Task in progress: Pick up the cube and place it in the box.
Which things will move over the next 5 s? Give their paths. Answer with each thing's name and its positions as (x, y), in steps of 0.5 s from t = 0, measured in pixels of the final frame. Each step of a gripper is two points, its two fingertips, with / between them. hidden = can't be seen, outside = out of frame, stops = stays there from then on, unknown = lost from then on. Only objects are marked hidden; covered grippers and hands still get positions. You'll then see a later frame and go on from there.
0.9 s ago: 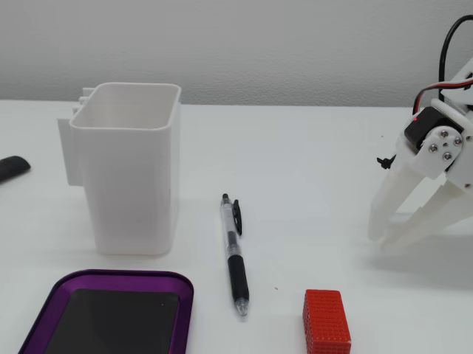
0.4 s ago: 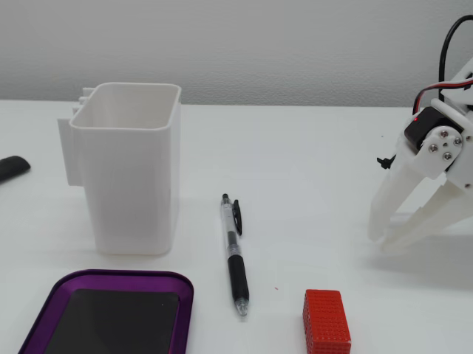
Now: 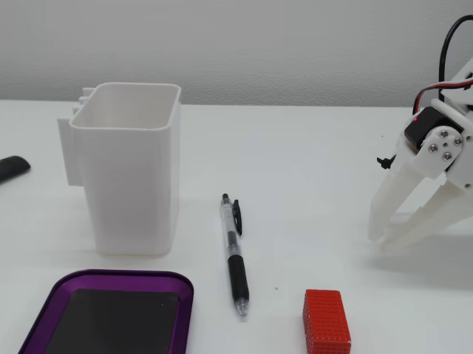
red block: (327, 325) (327, 325) (327, 325) (327, 325) (327, 325) (327, 325) (327, 325) (319, 309) (279, 225) (221, 164) (117, 214)
white robot gripper: (374, 238)/(384, 249) (366, 233)/(374, 243) (321, 191)/(356, 206) (295, 189)/(351, 204) (294, 245)/(365, 258) (294, 302)/(378, 312) (297, 310)/(375, 321) (291, 299)/(363, 311) (252, 210)/(316, 228) (197, 144)/(251, 168) (99, 193)/(144, 222)

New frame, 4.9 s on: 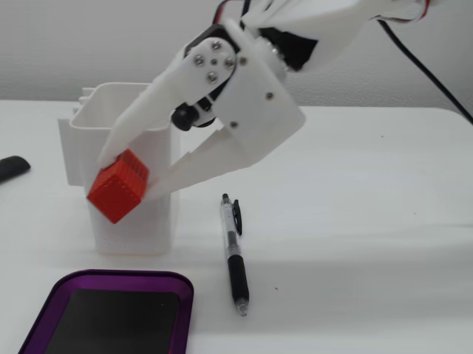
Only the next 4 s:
red block: (118, 186) (110, 325) (115, 316) (116, 336) stops
white plastic container: (126, 168) (86, 158) (75, 187) (118, 179) stops
white robot gripper: (102, 164)/(145, 195) (86, 312)/(140, 327) (92, 301)/(143, 318) (99, 302)/(173, 323) (222, 182)/(297, 223) (309, 163)/(378, 208) (354, 237)/(387, 260) (379, 250)/(390, 263) (382, 252)/(390, 263)

